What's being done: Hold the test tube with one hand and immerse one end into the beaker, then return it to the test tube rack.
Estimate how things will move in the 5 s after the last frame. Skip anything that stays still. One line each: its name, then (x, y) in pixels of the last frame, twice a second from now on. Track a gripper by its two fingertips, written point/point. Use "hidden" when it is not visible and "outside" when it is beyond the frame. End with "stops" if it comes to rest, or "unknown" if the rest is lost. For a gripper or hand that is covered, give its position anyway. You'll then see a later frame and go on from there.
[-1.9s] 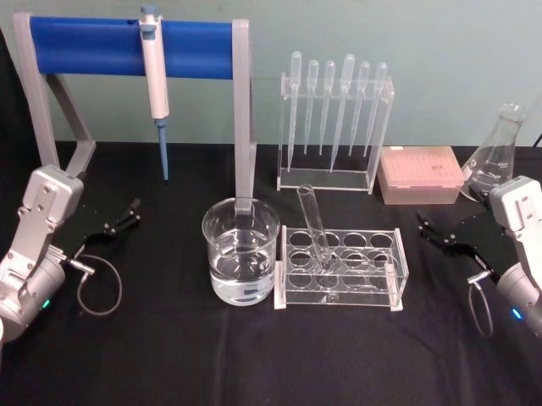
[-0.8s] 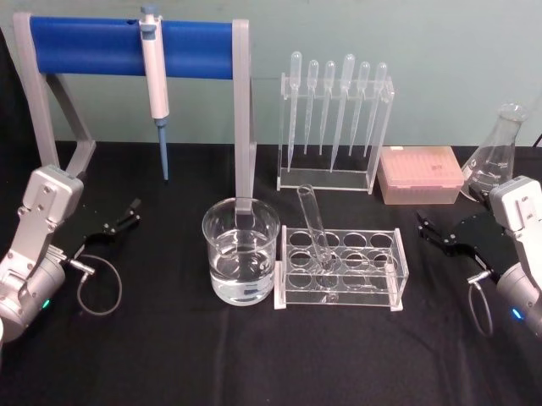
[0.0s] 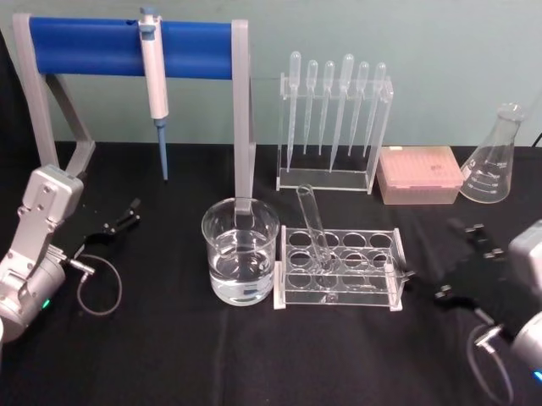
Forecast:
glass test tube: (318, 242) (318, 242) (320, 239) (321, 235) (327, 224) (339, 193) (342, 183) stops
robot's right gripper: (399, 266)/(447, 229) (310, 260)/(347, 215) (292, 243)/(324, 204) (299, 226)/(314, 208) (313, 205)/(322, 195) (333, 165)/(344, 157) stops

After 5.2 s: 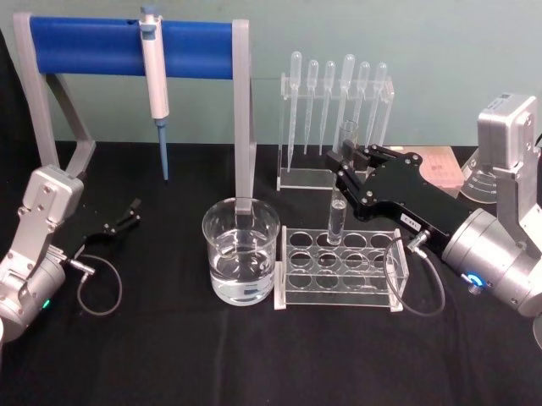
glass test tube: (341, 183) (341, 183) (341, 183) (341, 183) (341, 179) (331, 168) (288, 185) (246, 203) (240, 212) (244, 219) (244, 222)
robot's right gripper: (331, 162)/(342, 153) (331, 162)/(342, 153) (331, 162)/(342, 153) (331, 162)/(342, 153) (331, 162)/(342, 153) (318, 130)/(329, 121) (244, 122)/(255, 113) (224, 178)/(234, 169) (229, 202)/(238, 193) (233, 200)/(243, 191) (233, 202)/(243, 194)

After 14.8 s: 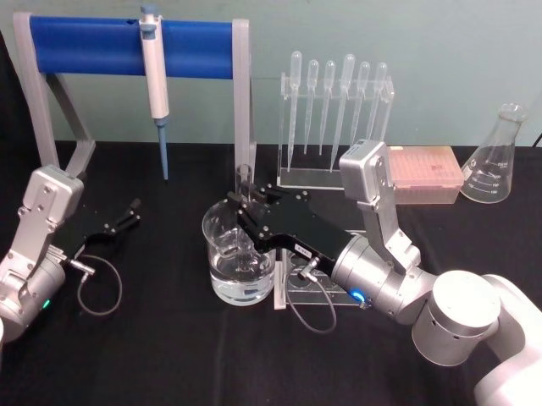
glass test tube: (244, 221) (244, 221) (246, 194) (281, 144) (311, 136) (321, 168) (332, 199) (331, 216) (326, 229) (324, 232) (322, 235)
robot's right gripper: (233, 202)/(242, 193) (233, 202)/(242, 193) (231, 189)/(241, 180) (260, 107)/(272, 98) (329, 133)/(342, 125) (333, 170)/(345, 162) (326, 181)/(338, 173) (321, 195)/(333, 188) (313, 208)/(324, 200) (300, 224)/(324, 206) (337, 243)/(385, 210)

